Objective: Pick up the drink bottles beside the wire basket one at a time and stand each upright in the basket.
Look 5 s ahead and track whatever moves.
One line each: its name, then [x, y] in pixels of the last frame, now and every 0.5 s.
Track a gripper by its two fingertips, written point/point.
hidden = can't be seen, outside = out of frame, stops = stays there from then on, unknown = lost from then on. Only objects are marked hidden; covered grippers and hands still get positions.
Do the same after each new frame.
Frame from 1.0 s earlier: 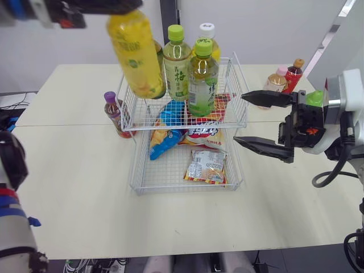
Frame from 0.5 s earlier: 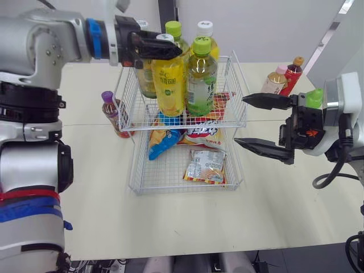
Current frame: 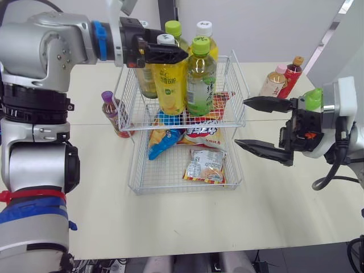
iced tea bottle with purple cap: [118, 115] [118, 115] [118, 115] [118, 115] [118, 115] [118, 115] [118, 115] [117, 115] [112, 115] [91, 102] [61, 73]
left gripper: [189, 55]/[178, 41] [146, 23]/[125, 3] [84, 70]/[56, 55] [81, 103]/[53, 93] [104, 114]/[78, 107] [114, 96]/[88, 92] [123, 97]/[103, 95] [119, 94]/[106, 91] [115, 93]/[101, 89] [94, 76]/[81, 70] [63, 43]/[49, 34]
right gripper: [234, 141]/[243, 102] [235, 146]/[243, 105] [238, 150]/[245, 110] [238, 153]/[248, 113] [238, 155]/[249, 117] [236, 160]/[247, 121] [236, 161]/[247, 121] [236, 163]/[247, 122] [235, 164]/[246, 124] [226, 161]/[237, 121] [207, 151]/[217, 109]

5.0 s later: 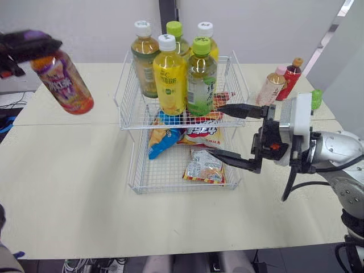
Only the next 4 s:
iced tea bottle with purple cap: [60, 76] [68, 31] [113, 45] [134, 73] [136, 84] stops
left gripper: [63, 43]/[49, 34] outside outside [150, 46]/[139, 31] [146, 56]/[135, 38] [113, 28]/[99, 8] [61, 30]/[40, 15] [61, 105]/[31, 97] [87, 121]/[57, 115]
right gripper: [206, 150]/[217, 109] [217, 158]/[224, 116] [220, 160]/[228, 118] [220, 157]/[229, 116] [220, 154]/[231, 113] [221, 151]/[233, 111] [232, 139]/[245, 100] [274, 97]/[298, 67] [274, 122]/[299, 108]

